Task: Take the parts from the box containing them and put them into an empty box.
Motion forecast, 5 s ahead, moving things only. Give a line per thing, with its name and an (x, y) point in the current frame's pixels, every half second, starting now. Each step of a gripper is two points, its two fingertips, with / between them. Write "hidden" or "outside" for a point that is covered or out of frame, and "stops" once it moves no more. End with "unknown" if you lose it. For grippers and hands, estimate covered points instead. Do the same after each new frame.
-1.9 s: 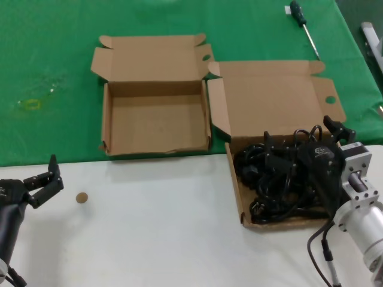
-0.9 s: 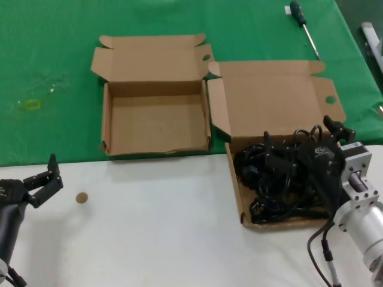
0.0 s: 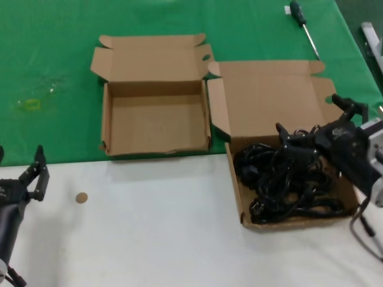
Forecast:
bundled black power cord: (285, 170) (285, 170) (285, 170) (285, 170) (285, 170) (284, 170) (280, 167) (285, 157) (279, 124) (203, 109) (172, 110)
robot's left gripper: (2, 153)/(42, 150) (13, 150)/(32, 149) (20, 149)/(26, 148) stops
robot's right gripper: (281, 127)/(334, 99) (287, 128)/(320, 70) (303, 155)/(298, 90) (318, 196)/(293, 141) (308, 185)/(283, 137) (301, 174)/(282, 140) (294, 172)/(283, 154) (298, 156)/(295, 149) (295, 125)/(294, 118) (223, 111)/(222, 104) (173, 111)/(172, 105)

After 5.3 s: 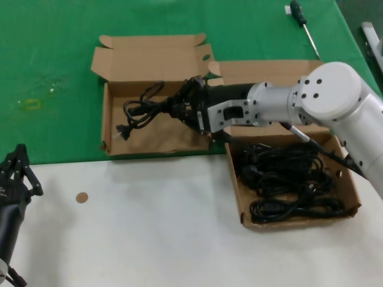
bundled black power cord: (153, 110) (154, 113) (157, 121) stops
robot's left gripper: (20, 149)/(26, 148) (20, 149)/(26, 148) (20, 149)/(26, 148) (20, 149)/(26, 148) (20, 149)/(26, 148) (18, 149)/(28, 148) (8, 151)/(37, 149) outside/(47, 152) outside/(53, 155) stops
robot's right gripper: (168, 110)/(166, 104) (166, 112)/(164, 105) (169, 121)/(165, 104) (181, 126)/(174, 90) (196, 128)/(190, 76) (194, 132)/(195, 72) (192, 131)/(211, 73) (203, 129)/(238, 78) (225, 129)/(272, 91) (257, 133)/(312, 112) (270, 136)/(327, 120)

